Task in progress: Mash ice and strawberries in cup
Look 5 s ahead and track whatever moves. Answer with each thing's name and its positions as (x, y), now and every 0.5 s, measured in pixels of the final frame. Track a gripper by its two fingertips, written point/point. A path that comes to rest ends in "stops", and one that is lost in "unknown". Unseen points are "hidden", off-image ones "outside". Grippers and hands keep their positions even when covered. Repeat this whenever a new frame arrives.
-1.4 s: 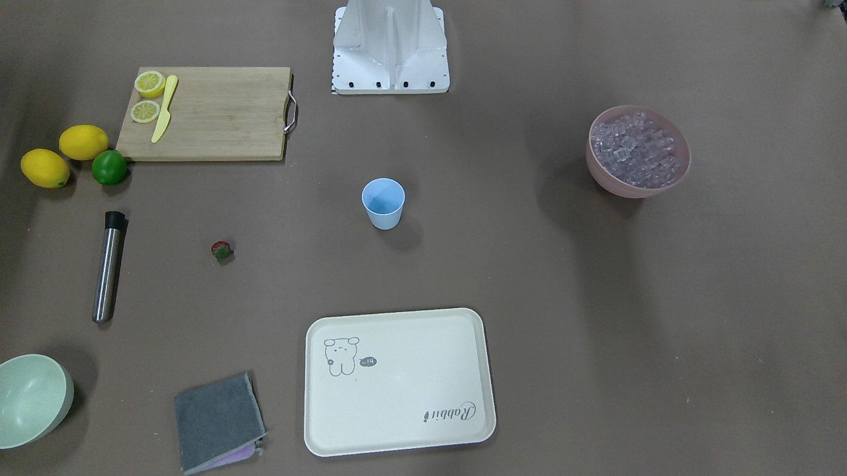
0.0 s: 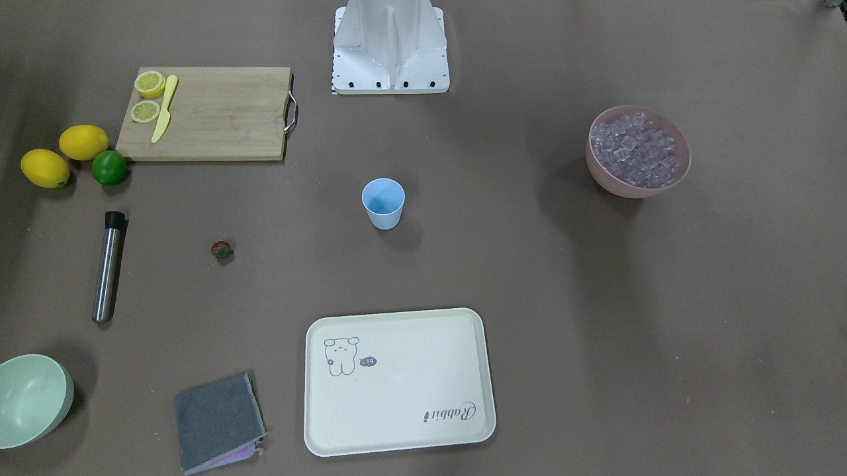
robot's left gripper: outside outside outside outside outside outside (791, 224)/(738, 214) (750, 196)/(699, 183) (704, 151)/(657, 140) stops

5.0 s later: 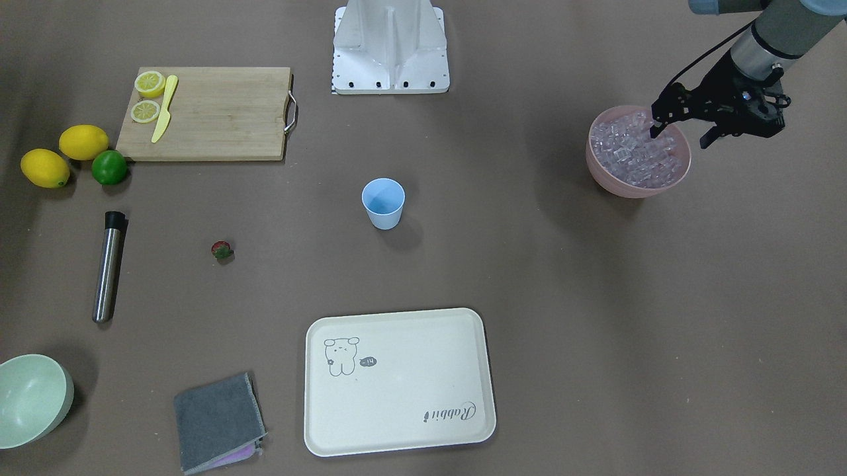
clear ice cube: (622, 153) (622, 153) (622, 153) (622, 153) (622, 153) (622, 153) (622, 155) (621, 157) (602, 168) (583, 178) (563, 189)
robot's left gripper: (700, 146)/(653, 136) (690, 149)/(645, 137) (670, 150)/(628, 136) (657, 156)/(618, 142) (650, 162)/(612, 148) (641, 159)/(608, 147) (635, 160)/(610, 151) (629, 158)/(617, 153) (632, 156)/(622, 152) (623, 169)/(612, 165) (541, 202)/(530, 196)

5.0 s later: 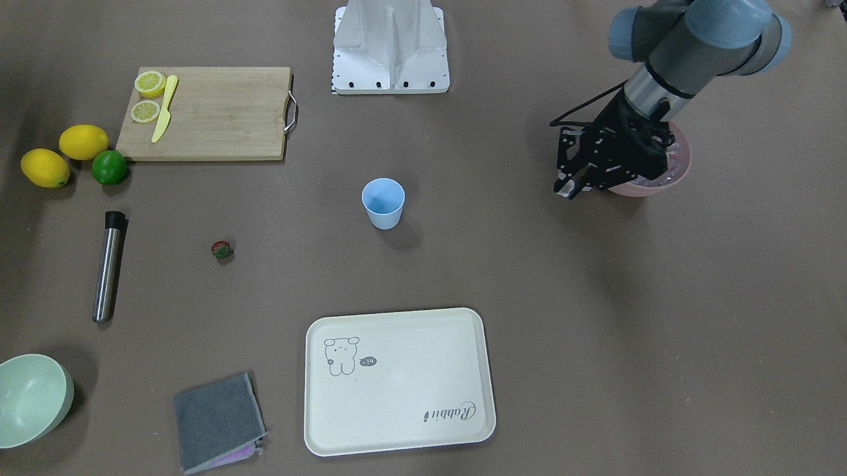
clear ice cube: (565, 189) (463, 186) (415, 189) (400, 196) (388, 203) stops
robot's left gripper: (543, 201)/(532, 196) (450, 199)/(439, 193) (407, 197)/(395, 191) (402, 204)/(390, 199) (391, 210)/(380, 205) (388, 206)/(376, 200) (410, 207)/(367, 187) (529, 234)/(476, 217) (667, 212)/(607, 203) (737, 177)/(679, 173) (715, 163)/(663, 157)

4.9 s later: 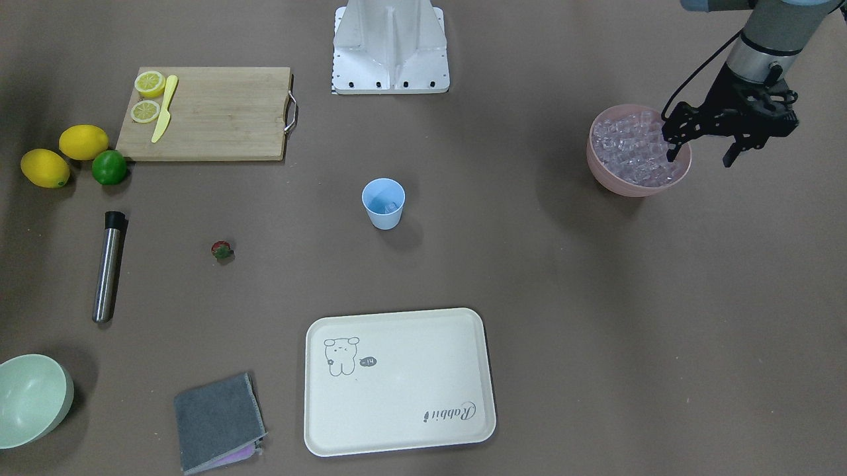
robot's left gripper: (727, 166)/(674, 161) (701, 148)/(651, 142) (681, 133)/(634, 128) (667, 131)/(631, 126) (655, 126)/(624, 121) (655, 125)/(624, 120) (662, 123)/(632, 119) (663, 121)/(633, 117) (656, 119)/(631, 115) (651, 118)/(630, 115) (648, 120)/(631, 117)

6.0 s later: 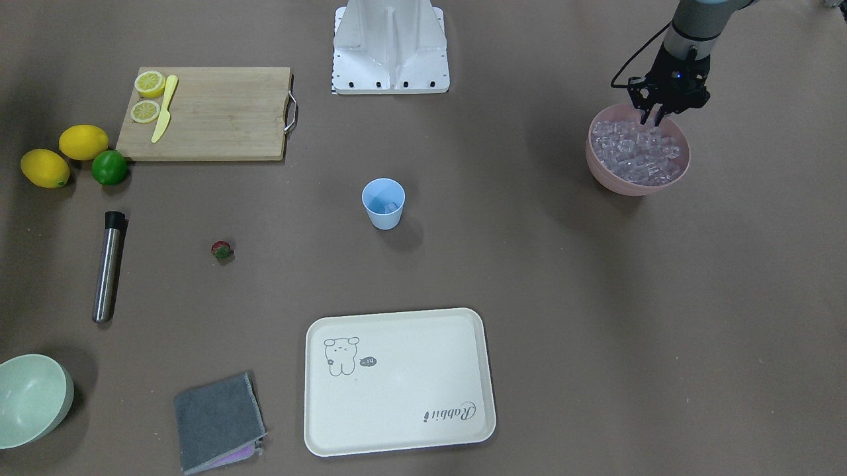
clear ice cube: (650, 127) (575, 148) (499, 168) (445, 184) (412, 194) (380, 204) stops
robot's left gripper: (656, 126)/(645, 125) (617, 150)/(605, 148) (511, 175)/(499, 172) (434, 179)/(422, 174) (394, 189)/(382, 185) (385, 201)/(374, 198) (412, 196)/(373, 184) (526, 176)/(472, 164) (635, 150)/(580, 145) (668, 127)/(618, 132) (664, 142)/(620, 148)

